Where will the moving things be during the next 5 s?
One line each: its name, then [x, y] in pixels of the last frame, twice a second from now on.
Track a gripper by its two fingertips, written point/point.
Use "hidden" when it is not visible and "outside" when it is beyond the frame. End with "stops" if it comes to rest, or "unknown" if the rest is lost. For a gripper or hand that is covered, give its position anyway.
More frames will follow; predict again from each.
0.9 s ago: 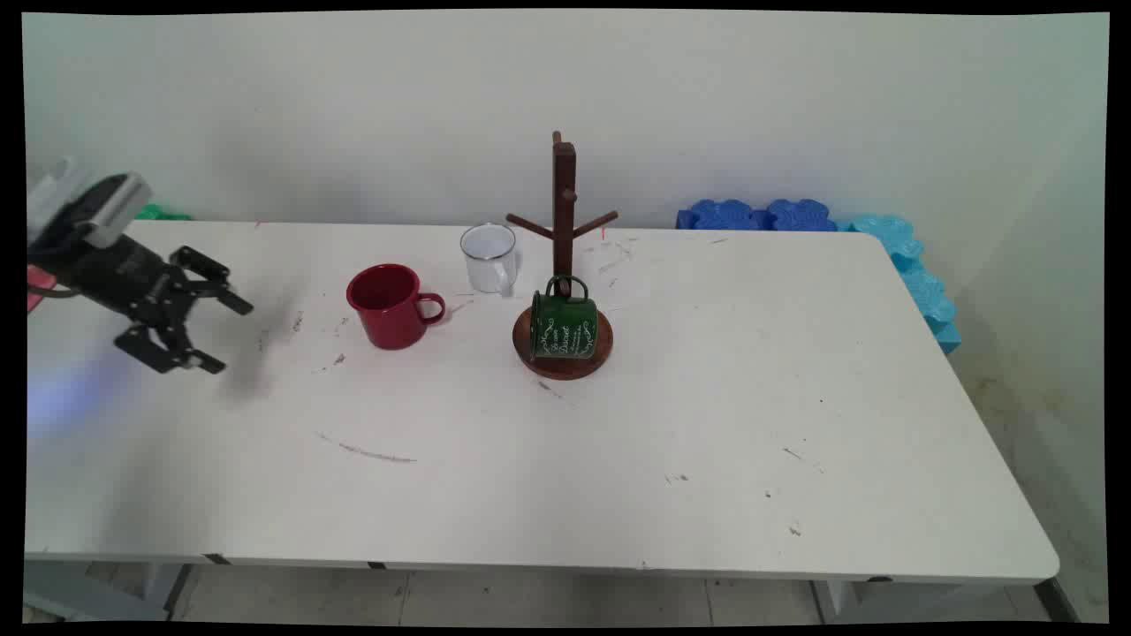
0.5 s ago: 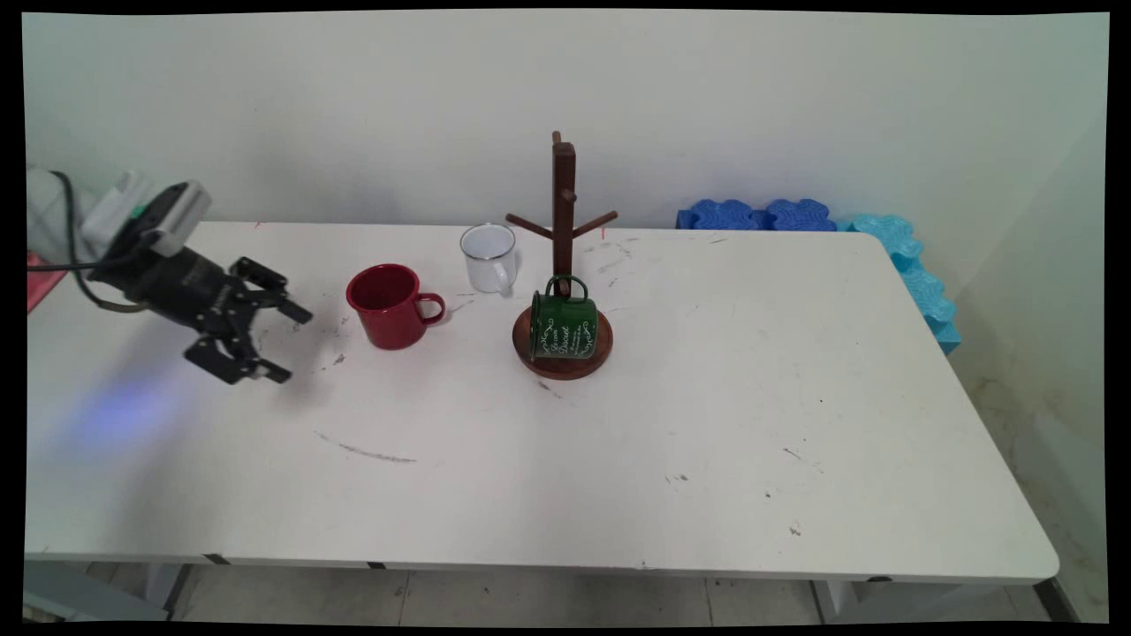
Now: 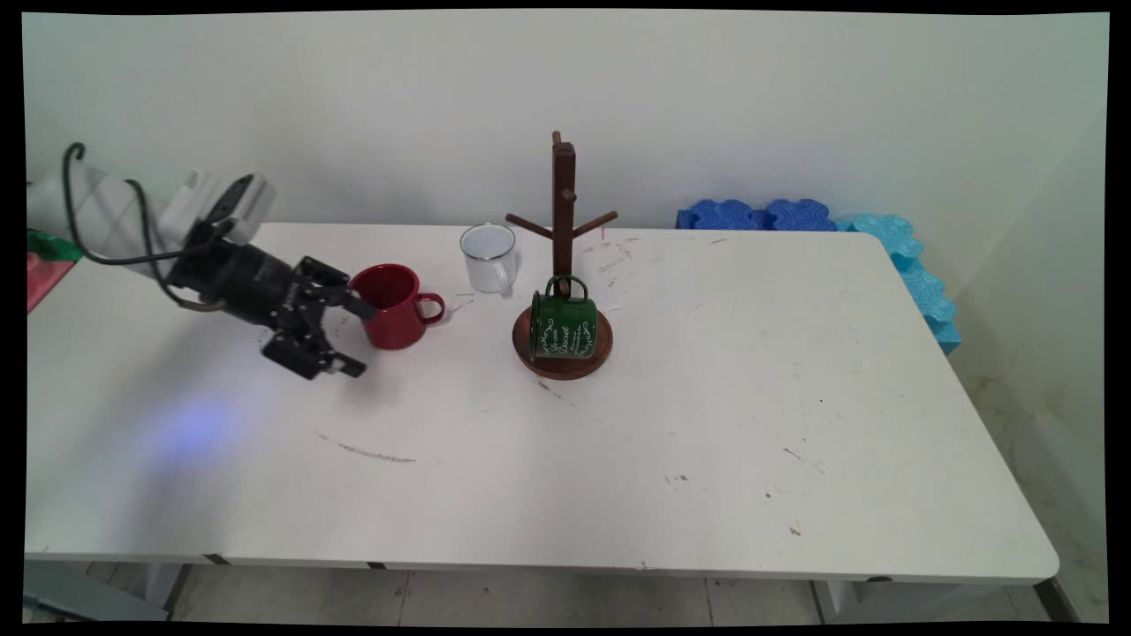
black robot gripper: [373, 313]/[362, 369] [424, 311]/[423, 365] [467, 308]/[468, 358] [495, 306]/[502, 351] [514, 310]/[521, 344] [530, 314]/[535, 336] [547, 319]/[549, 328] [551, 315]/[553, 323] [553, 314]/[555, 322] [552, 320]/[553, 327] [543, 323]/[544, 330]

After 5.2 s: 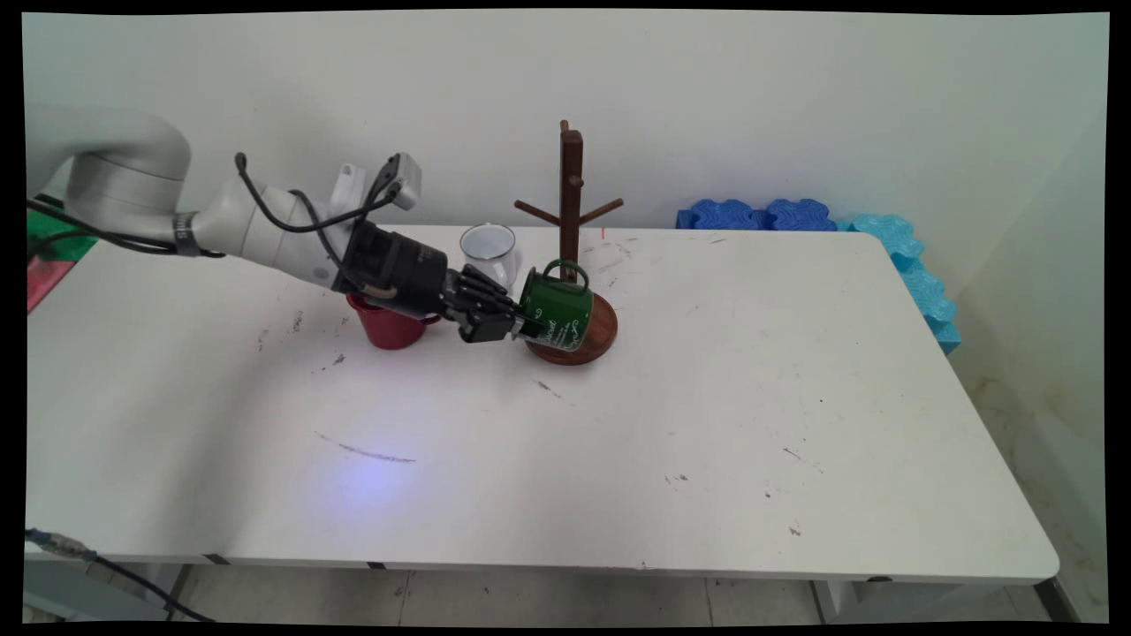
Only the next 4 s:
green patterned mug: [557, 309] [532, 299] [507, 291] [481, 297] [456, 303] [442, 314] [432, 325] [436, 339] [440, 346]
black robot gripper: [539, 323]/[539, 330] [515, 314]/[512, 322] [489, 306]/[486, 313] [465, 313]/[460, 321] [440, 321]/[435, 329] [427, 330]/[421, 339] [418, 341]/[411, 350] [423, 357]/[416, 364] [426, 364]/[419, 371]

